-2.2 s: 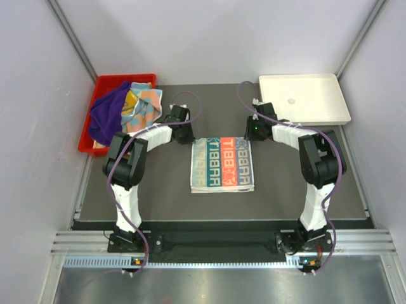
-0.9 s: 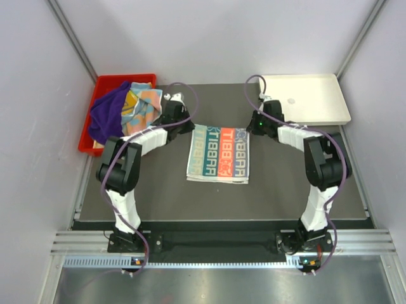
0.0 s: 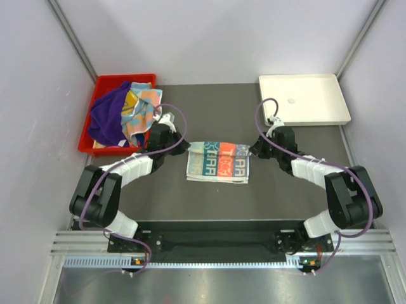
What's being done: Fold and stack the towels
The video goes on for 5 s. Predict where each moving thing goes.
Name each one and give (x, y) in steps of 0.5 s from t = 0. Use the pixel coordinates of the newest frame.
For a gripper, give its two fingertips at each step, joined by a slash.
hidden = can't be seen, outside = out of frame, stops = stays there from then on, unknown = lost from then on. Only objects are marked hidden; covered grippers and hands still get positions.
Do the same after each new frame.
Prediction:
robot's left gripper: (189, 145)/(189, 145) (186, 154)/(186, 154) (187, 156)/(187, 156) (182, 162)/(187, 161) (181, 159)/(188, 157) (183, 160)/(190, 157) (184, 162)/(189, 160) (183, 162)/(189, 160) (184, 163)/(189, 162) (186, 163)/(188, 163) (188, 161)/(188, 161)
robot's right gripper: (250, 149)/(251, 149) (248, 155)/(249, 155) (243, 159)/(250, 160) (245, 161)/(246, 161) (244, 162)/(250, 163) (242, 157)/(250, 158) (245, 163)/(247, 163) (245, 165)/(250, 165) (245, 166)/(250, 166) (244, 167)/(246, 167) (246, 164)/(246, 164)

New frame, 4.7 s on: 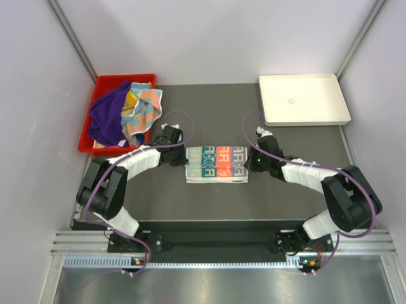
striped lettered towel: (217, 165) (217, 165) (217, 165) (217, 167) (217, 168) (217, 168) (218, 168) (218, 168) (218, 168) (229, 144) (241, 119)
robot's left gripper: (187, 163)/(187, 163) (189, 160)/(189, 160) (189, 159)/(189, 159) (188, 166)/(188, 166) (187, 177)/(187, 177) (185, 178)/(189, 177) (186, 160)/(190, 159) (203, 178)/(206, 178) (204, 181)/(206, 181) (202, 160)/(204, 160) (194, 157)/(196, 157)
robot's right gripper: (245, 165)/(246, 165) (247, 163)/(247, 163) (248, 161)/(248, 161) (247, 165)/(247, 165) (249, 175)/(249, 175) (247, 176)/(251, 176) (244, 163)/(251, 164) (241, 166)/(251, 167) (243, 169)/(244, 169) (245, 145)/(245, 145) (258, 102)/(258, 102)

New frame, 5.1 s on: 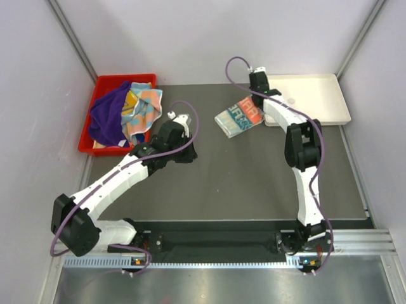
striped lettered towel: (242, 115) (248, 107) (252, 100) (246, 102) (242, 104) stops
white tray: (304, 99) (304, 99) (304, 99) (299, 102) (294, 104) stops
robot's left gripper: (194, 156)/(196, 156) (195, 155)/(197, 155) (194, 154)/(196, 154) (211, 124)/(218, 122) (216, 114)/(223, 112) (215, 110)/(219, 109) stops
robot's right gripper: (264, 101)/(264, 101) (287, 90)/(287, 90) (276, 93)/(276, 93) (262, 104)/(262, 104) (254, 108)/(254, 108) (255, 108)/(255, 108) (257, 109)/(263, 112) (263, 112)/(270, 115) (263, 113)/(269, 115) (263, 114)/(269, 116) (264, 117)/(267, 119)

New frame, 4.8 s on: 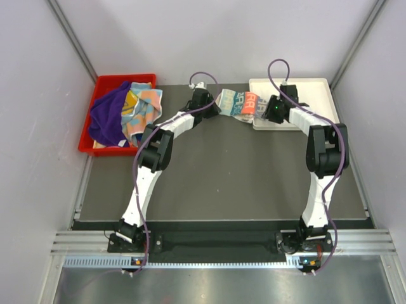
striped lettered towel: (242, 105) (241, 105) (240, 104) (239, 104) (234, 122) (228, 161) (221, 179) (219, 159) (219, 161) (218, 165) (218, 165)
robot's left gripper: (217, 111)/(220, 110) (219, 111)/(219, 111) (215, 102)/(215, 102) (211, 93)/(211, 93) (202, 96)/(202, 96) (190, 140)/(190, 140) (188, 154)/(188, 154) (191, 128)/(191, 128) (189, 154)/(189, 154) (186, 167)/(186, 167) (185, 172)/(188, 170)
robot's right gripper: (263, 117)/(268, 119) (266, 117)/(266, 117) (266, 114)/(266, 114) (268, 102)/(268, 102) (271, 108)/(271, 108) (275, 140)/(275, 140) (257, 158)/(257, 158) (251, 133)/(251, 133) (252, 156)/(252, 156) (249, 167)/(249, 167) (251, 172)/(253, 172)

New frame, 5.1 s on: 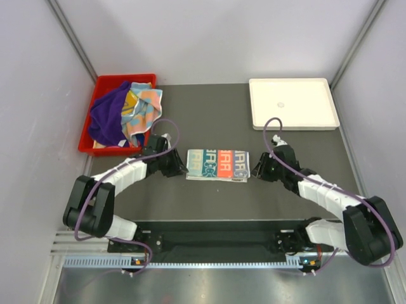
striped lettered towel: (218, 165) (218, 165) (217, 166) (217, 166) (217, 166) (217, 166) (218, 159) (224, 138) (237, 119) (256, 102) (276, 100)
robot's left gripper: (183, 173)/(187, 170) (192, 159)/(192, 159) (189, 180)/(189, 180) (193, 159)/(193, 159) (225, 171)/(225, 171) (226, 173)/(226, 173) (225, 167)/(225, 167) (205, 140)/(205, 140) (198, 147)/(198, 147) (200, 149)/(200, 149) (201, 152)/(201, 152)
robot's right gripper: (251, 172)/(256, 173) (239, 159)/(242, 160) (240, 177)/(242, 177) (246, 160)/(252, 162) (244, 166)/(254, 169) (235, 168)/(243, 170) (239, 164)/(240, 164) (241, 126)/(242, 126) (254, 101)/(254, 101) (276, 95)/(276, 95) (295, 92)/(295, 92)

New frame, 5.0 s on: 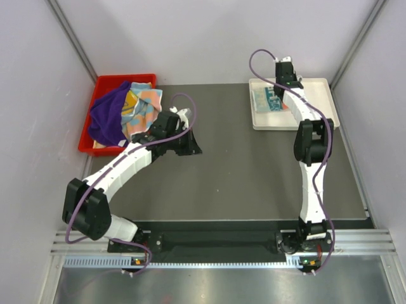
striped lettered towel: (278, 99) (285, 100) stops
purple towel: (109, 115) (109, 115) (109, 115) (109, 115) (109, 115) (109, 115) (113, 115) (118, 114) (126, 115) (146, 120) (162, 125)
robot's left gripper: (201, 152)/(201, 152) (202, 154)/(202, 154) (199, 146)/(202, 145) (145, 110)/(152, 107) (116, 114)/(124, 109) (115, 119)/(118, 117) (117, 115)/(117, 115) (122, 109)/(122, 109) (149, 102)/(149, 102) (169, 97)/(169, 97) (204, 115)/(204, 115)
robot's right gripper: (297, 92)/(297, 91) (302, 96)/(305, 95) (296, 92)/(314, 90) (238, 105)/(256, 103) (219, 122)/(235, 119) (217, 122)/(232, 119) (216, 122)/(231, 119) (216, 122)/(230, 119) (217, 122)/(231, 119) (220, 116)/(234, 114) (229, 110)/(245, 108)

